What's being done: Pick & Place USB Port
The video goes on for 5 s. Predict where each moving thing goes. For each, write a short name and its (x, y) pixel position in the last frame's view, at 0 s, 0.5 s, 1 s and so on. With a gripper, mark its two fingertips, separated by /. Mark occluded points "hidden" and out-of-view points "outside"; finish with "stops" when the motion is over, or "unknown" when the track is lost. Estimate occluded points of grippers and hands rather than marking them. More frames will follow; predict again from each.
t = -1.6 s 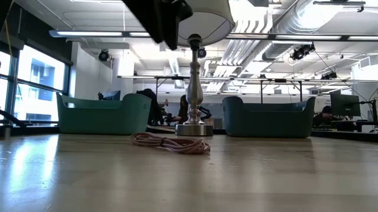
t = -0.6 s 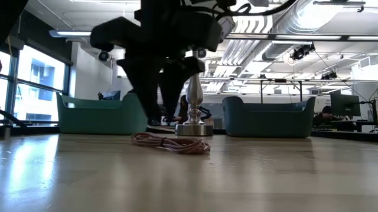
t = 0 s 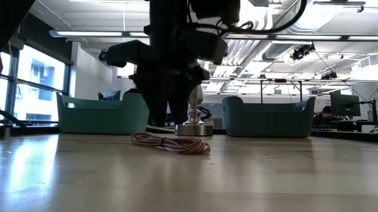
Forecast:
coiled pink USB cable: (171, 143) (170, 143) (168, 143) (158, 127) (135, 90) (111, 52) hidden hidden hidden hidden hidden
robot's left gripper: (176, 121)/(160, 122) (173, 123)/(156, 123) (168, 145)/(150, 147) (151, 154)/(150, 154) (137, 68)/(136, 68) (125, 27)/(125, 27) (93, 51)/(92, 51) (103, 63)/(102, 63) (103, 67)/(101, 67) (118, 75)/(115, 72) (152, 15)/(151, 15)

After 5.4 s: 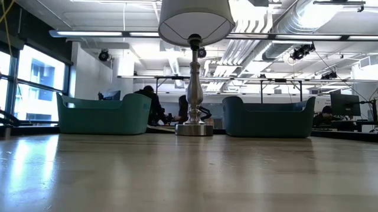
robot's left gripper: outside outside outside (85, 9)/(85, 9) (92, 28)/(92, 28) (94, 38)/(94, 38) (93, 49)/(93, 49) (91, 56)/(91, 56) (96, 60)/(96, 60) stops
robot's right gripper: outside outside outside outside outside outside outside outside outside (320, 15)/(320, 15) (329, 35)/(329, 35)

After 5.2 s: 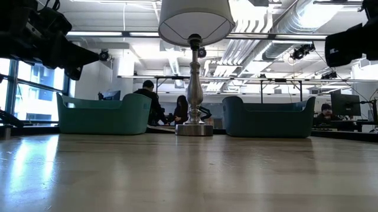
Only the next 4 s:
robot's right gripper: (329, 38)/(329, 38) (315, 50)/(315, 50) (306, 55)/(306, 55) stops

